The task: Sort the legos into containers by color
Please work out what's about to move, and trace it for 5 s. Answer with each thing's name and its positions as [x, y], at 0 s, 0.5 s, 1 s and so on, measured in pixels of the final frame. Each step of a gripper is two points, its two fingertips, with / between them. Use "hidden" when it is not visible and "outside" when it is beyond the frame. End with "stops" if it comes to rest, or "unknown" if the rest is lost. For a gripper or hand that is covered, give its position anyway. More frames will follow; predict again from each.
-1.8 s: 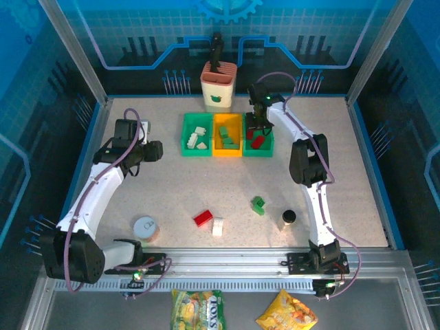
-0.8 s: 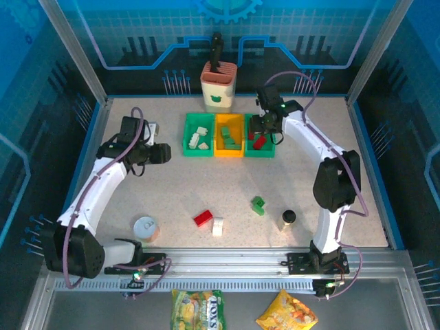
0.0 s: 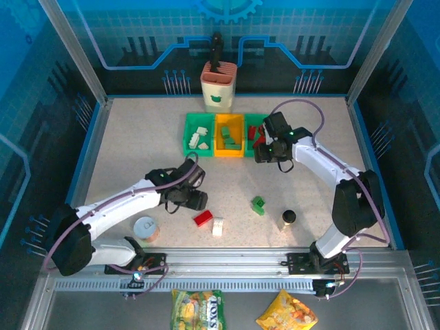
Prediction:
robot's left gripper: [187, 198]/[201, 202] [189, 218]/[206, 225] [190, 218]/[203, 223] [190, 212]/[202, 215] [191, 214]/[203, 216] [191, 216]/[201, 218] [193, 216]/[201, 218] [216, 196]/[223, 198] [247, 171]/[254, 173] [256, 151]/[263, 152] [253, 134]/[261, 134]
robot's right gripper: [259, 157]/[272, 156] [262, 162]/[275, 161] [263, 162]/[275, 161] [258, 166]/[270, 164] [257, 165]/[269, 163] [257, 165]/[269, 163] [257, 165]/[269, 163] [269, 163]/[281, 163] [281, 162]/[293, 163] [288, 168]/[300, 169] [290, 172]/[302, 172]

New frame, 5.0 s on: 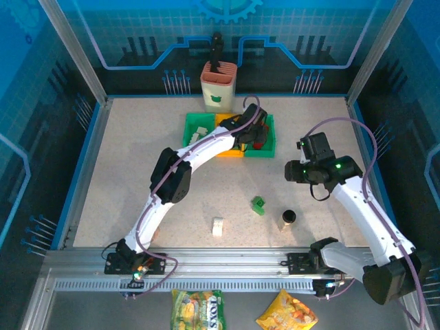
robot's left gripper: [254, 135]/[261, 135] [250, 133]/[259, 133] [248, 136]/[258, 136] [239, 149]/[249, 150] [222, 166]/[232, 168] [210, 174]/[221, 176] [208, 173]/[219, 175] [208, 173]/[219, 175] [206, 171]/[217, 172] [191, 175]/[202, 176] [182, 190]/[193, 190]
robot's right gripper: [289, 172]/[302, 172] [290, 172]/[302, 173] [286, 174]/[298, 175] [274, 180]/[286, 180] [258, 194]/[270, 190] [252, 200]/[262, 193] [255, 203]/[263, 197] [257, 205]/[265, 199] [257, 203]/[264, 199] [244, 183]/[251, 179] [232, 155]/[239, 151]

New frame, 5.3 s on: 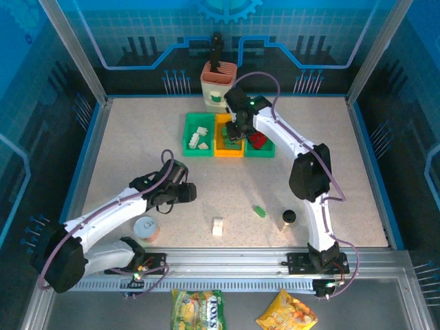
white lego brick: [218, 227] [218, 227] [218, 227] [218, 227] [218, 227] [218, 227] [218, 227] [218, 227] [217, 227] [218, 224] [216, 214]
robot's left gripper: [181, 194]/[192, 193] [181, 196]/[192, 195] [180, 197]/[191, 195] [182, 199]/[193, 197] [188, 201]/[199, 200] [199, 208]/[211, 208] [204, 214]/[218, 215] [208, 222]/[224, 224] [209, 225]/[221, 227] [213, 224]/[222, 226] [212, 214]/[221, 216]
robot's right gripper: [233, 137]/[241, 135] [231, 125]/[238, 124] [229, 127]/[236, 126] [230, 126]/[239, 125] [235, 125]/[244, 124] [248, 136]/[258, 135] [253, 142]/[263, 141] [255, 143]/[266, 143] [256, 144]/[266, 144] [256, 144]/[266, 144] [259, 146]/[269, 146]

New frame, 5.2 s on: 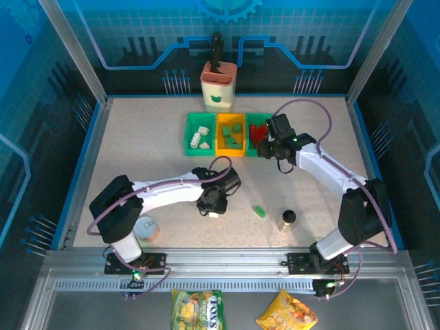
white lego brick: [214, 209] [208, 188] [203, 162] [200, 141] [202, 132] [203, 133] [205, 136] stops
robot's left gripper: [210, 208]/[218, 209] [205, 187]/[213, 188] [199, 162]/[207, 162] [195, 139]/[203, 139] [199, 130]/[206, 130] [200, 133]/[209, 132] [201, 135]/[210, 134] [196, 135]/[206, 134] [193, 142]/[203, 141] [193, 143]/[202, 142] [192, 146]/[201, 145]
robot's right gripper: [262, 149]/[272, 149] [260, 161]/[271, 160] [265, 174]/[276, 173] [267, 178]/[278, 177] [270, 180]/[282, 179] [273, 182]/[285, 181] [272, 184]/[284, 183] [261, 203]/[272, 200] [255, 212]/[263, 208] [255, 211]/[260, 209] [255, 209]/[259, 207]

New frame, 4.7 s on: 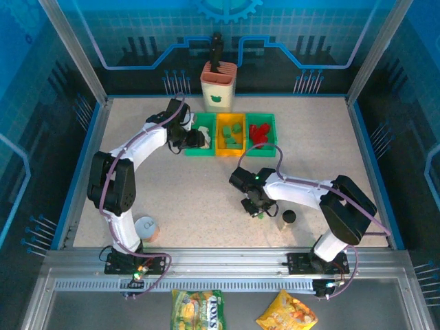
narrow green lego brick: [258, 213] [256, 206] [261, 177] [254, 162] [247, 148] [239, 133] stops
robot's left gripper: [192, 145]/[202, 144] [190, 149]/[199, 148] [178, 159]/[188, 158] [164, 163]/[175, 164] [162, 168]/[173, 170] [165, 168]/[176, 170] [166, 169]/[177, 170] [165, 169]/[178, 170] [160, 166]/[184, 166] [153, 157]/[177, 154] [144, 153]/[167, 153]
robot's right gripper: [256, 211]/[259, 209] [254, 204]/[257, 202] [259, 175]/[263, 173] [262, 148]/[266, 147] [245, 133]/[249, 133] [235, 130]/[240, 129] [235, 132]/[240, 131] [236, 131]/[243, 129] [258, 136]/[276, 134] [294, 149]/[317, 153] [295, 160]/[318, 162]

